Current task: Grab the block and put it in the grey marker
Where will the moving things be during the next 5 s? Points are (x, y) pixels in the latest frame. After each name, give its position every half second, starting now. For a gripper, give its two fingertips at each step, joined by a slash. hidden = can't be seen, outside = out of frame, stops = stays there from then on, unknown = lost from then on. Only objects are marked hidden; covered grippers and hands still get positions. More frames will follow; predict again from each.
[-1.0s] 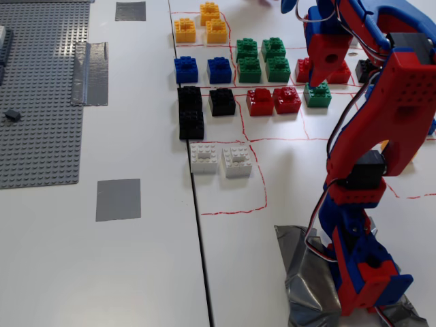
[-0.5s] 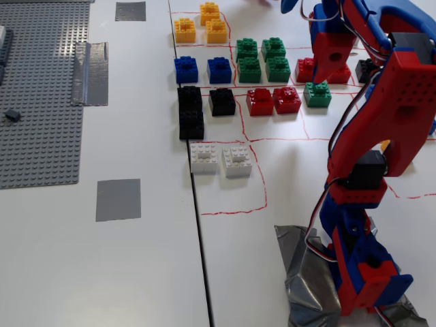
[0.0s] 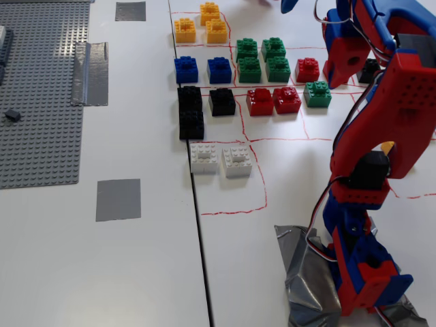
green block: (317, 95) (317, 95) (317, 95) (317, 95) (317, 95) (317, 95) (314, 97) (317, 90) (313, 56) (237, 62) (193, 90)
red and blue gripper: (331, 88)/(330, 77) (341, 106)/(339, 82) (338, 104)/(335, 80) (334, 104)/(331, 80) (330, 105)/(327, 81) (326, 106)/(324, 82) (321, 106)/(319, 83) (325, 99)/(320, 81) (323, 65)/(314, 46) (251, 71)/(233, 51) (209, 97)/(186, 79)

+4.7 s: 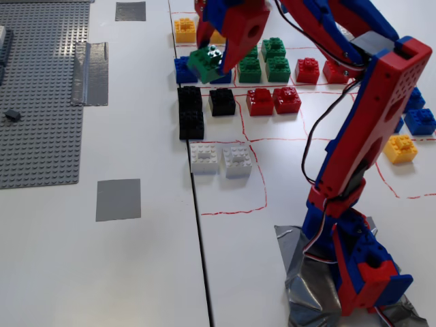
green block: (206, 64) (184, 107) (162, 149) (140, 192) (121, 200) (114, 200) stops
red and blue gripper: (222, 73)/(201, 52) (200, 113)/(176, 97) (178, 154)/(152, 141) (156, 194)/(127, 185) (138, 202)/(107, 193) (133, 201)/(91, 189) (133, 181)/(93, 167) (142, 149)/(125, 142) (172, 112)/(167, 108) (226, 77)/(222, 72) (284, 60)/(282, 54)

